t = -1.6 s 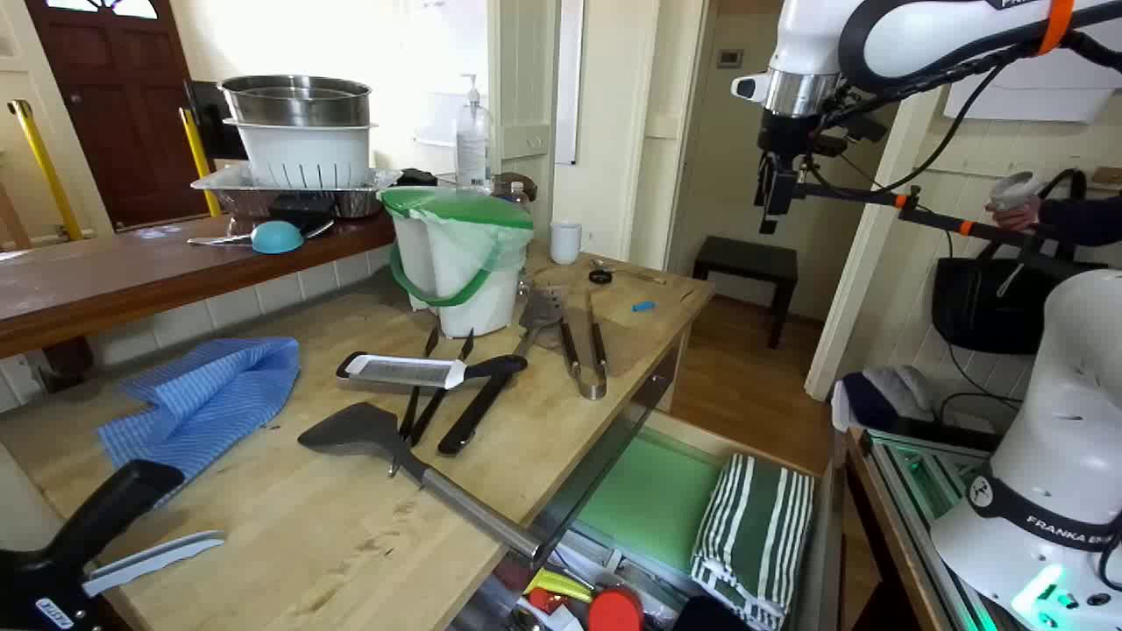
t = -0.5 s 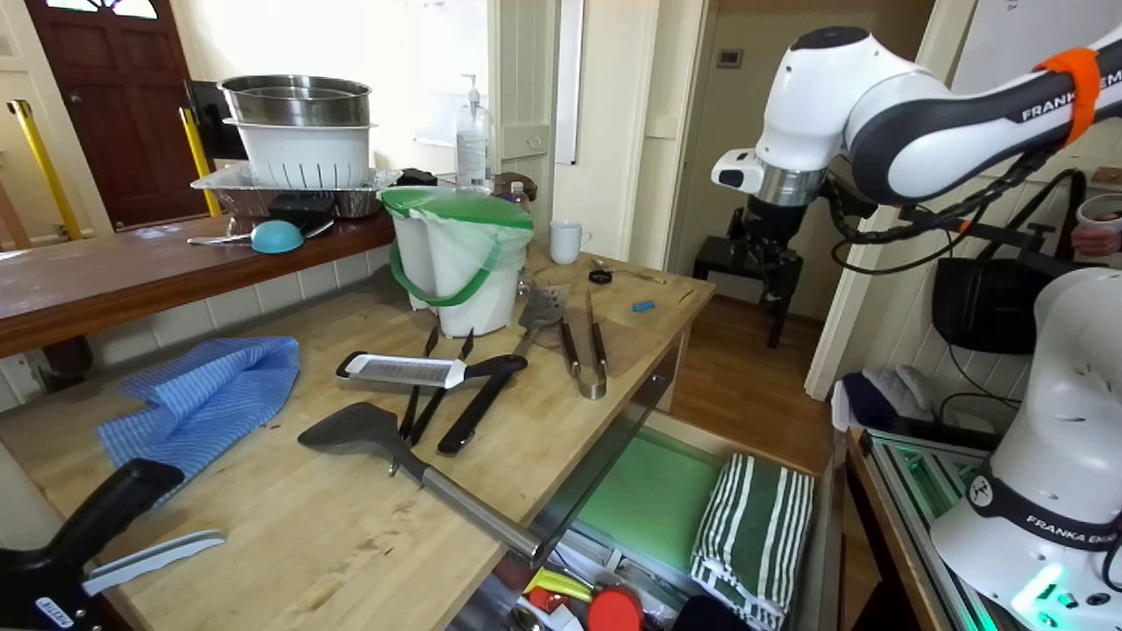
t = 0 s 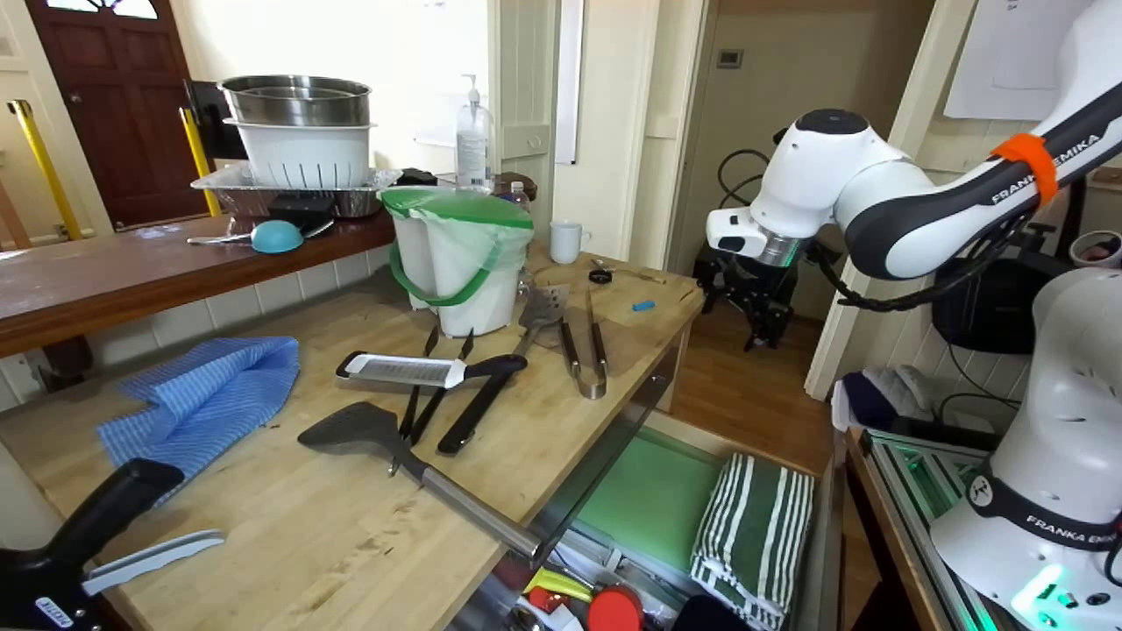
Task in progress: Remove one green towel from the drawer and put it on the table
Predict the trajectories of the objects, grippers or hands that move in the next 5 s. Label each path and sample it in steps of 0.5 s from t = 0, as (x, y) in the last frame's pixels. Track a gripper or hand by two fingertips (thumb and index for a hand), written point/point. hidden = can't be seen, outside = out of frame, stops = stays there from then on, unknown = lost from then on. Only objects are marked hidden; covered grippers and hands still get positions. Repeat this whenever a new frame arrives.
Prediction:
green and white striped towel: (754, 535) (754, 535) (754, 535) (754, 535) (754, 535) (754, 535) (754, 535) (754, 535) (752, 537) (743, 536) (725, 530)
human hand: (1094, 256)/(1078, 265) (1090, 226)/(1073, 235) (1086, 196)/(1069, 205) (1082, 168)/(1064, 177) outside outside outside outside outside (1115, 144)/(1104, 160) outside
gripper: (706, 314)/(746, 348) (699, 325)/(740, 356) (710, 342)/(751, 373) (707, 399)/(737, 435) (708, 473)/(731, 510) (723, 451)/(752, 485) (703, 461)/(739, 495) (703, 498)/(745, 527) (709, 519)/(733, 534) (715, 522)/(724, 527) (708, 512)/(715, 518)

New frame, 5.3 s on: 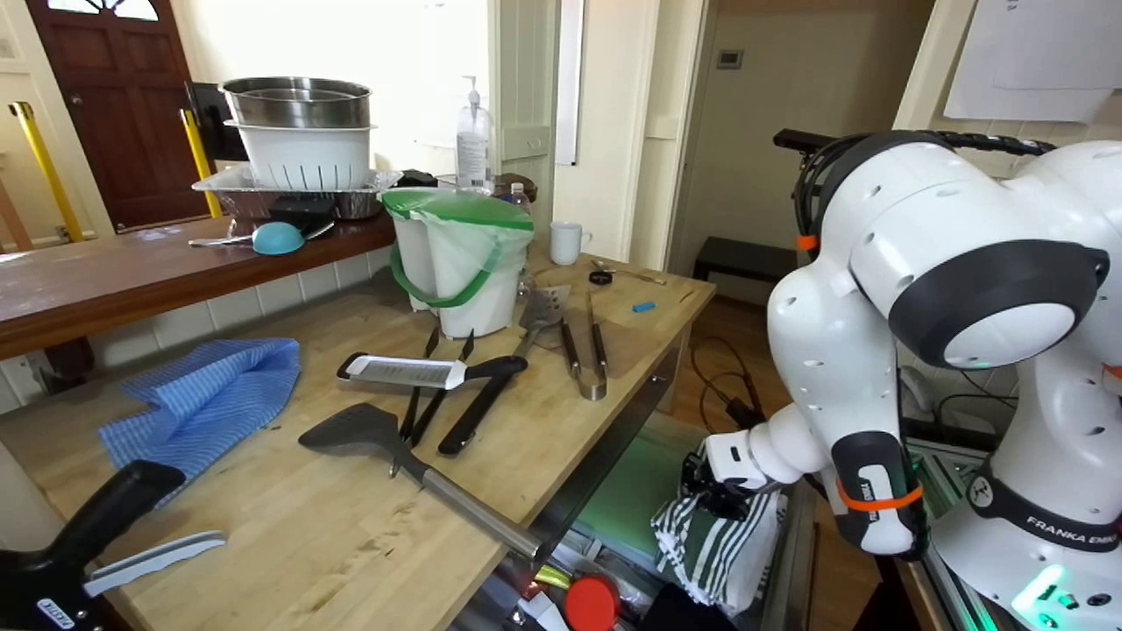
green and white striped towel: (712, 526) (682, 520) (633, 489) (631, 492) (628, 497) (620, 507) (627, 544) (614, 525) (612, 407) (611, 392) (593, 223)
human hand: outside outside outside outside outside (1075, 114)/(1062, 128) outside outside (1048, 77)/(1034, 88) (1073, 93)/(1055, 110) outside
gripper: (685, 503)/(691, 510) (649, 483)/(653, 491) (607, 434)/(610, 444) (607, 441)/(612, 450) (607, 449)/(614, 457) (600, 451)/(607, 459) (606, 521)/(615, 529) (586, 478)/(594, 488) (591, 345)/(594, 357) (588, 330)/(592, 342) (615, 177)/(615, 186)

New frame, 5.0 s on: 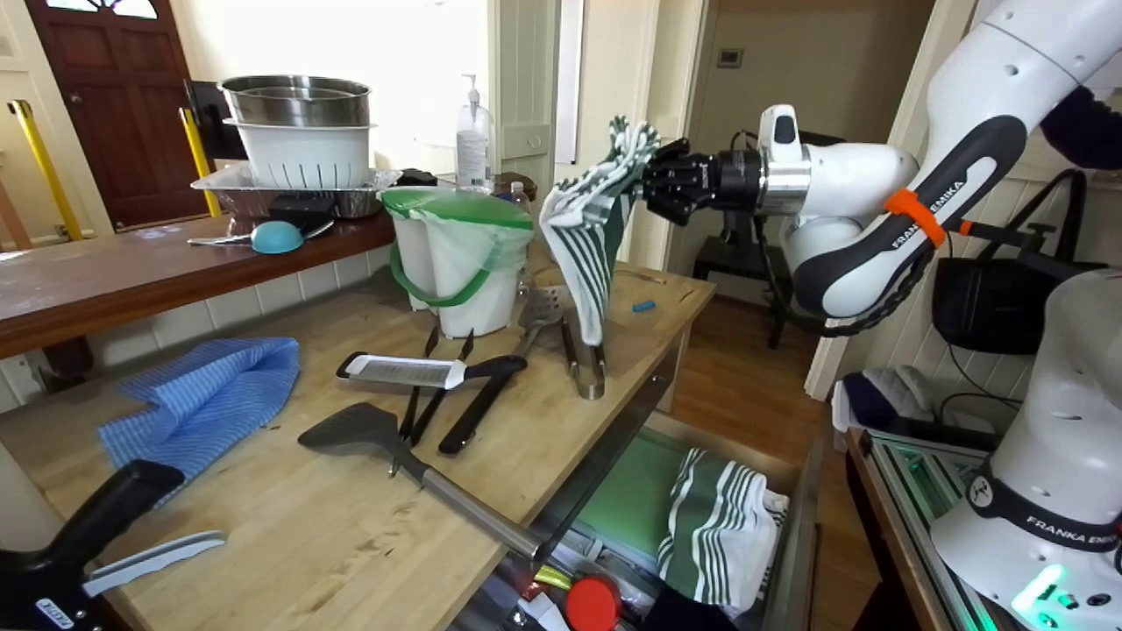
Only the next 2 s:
green and white striped towel: (593, 223) (597, 189) (601, 156) (581, 210) (566, 237)
human hand: outside outside (1036, 161)/(1017, 167) (996, 204)/(971, 211) (999, 186)/(966, 189)
gripper: (615, 177)/(615, 186) (637, 110)/(633, 115) (624, 119)/(620, 123) (598, 179)/(594, 181) (583, 204)/(571, 207)

